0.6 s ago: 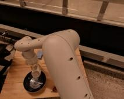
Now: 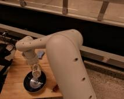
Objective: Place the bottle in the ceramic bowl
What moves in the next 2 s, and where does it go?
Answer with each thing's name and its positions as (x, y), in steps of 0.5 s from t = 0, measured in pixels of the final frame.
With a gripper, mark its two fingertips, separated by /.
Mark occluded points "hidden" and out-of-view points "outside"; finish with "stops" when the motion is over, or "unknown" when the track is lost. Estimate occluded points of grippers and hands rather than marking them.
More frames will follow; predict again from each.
small translucent bottle: (36, 72) (39, 74) (39, 77) (38, 78) (37, 78)
robot's right gripper: (35, 71)/(39, 69) (35, 71)/(38, 70) (34, 74)/(37, 72) (30, 79)/(36, 75) (28, 80)/(38, 73)

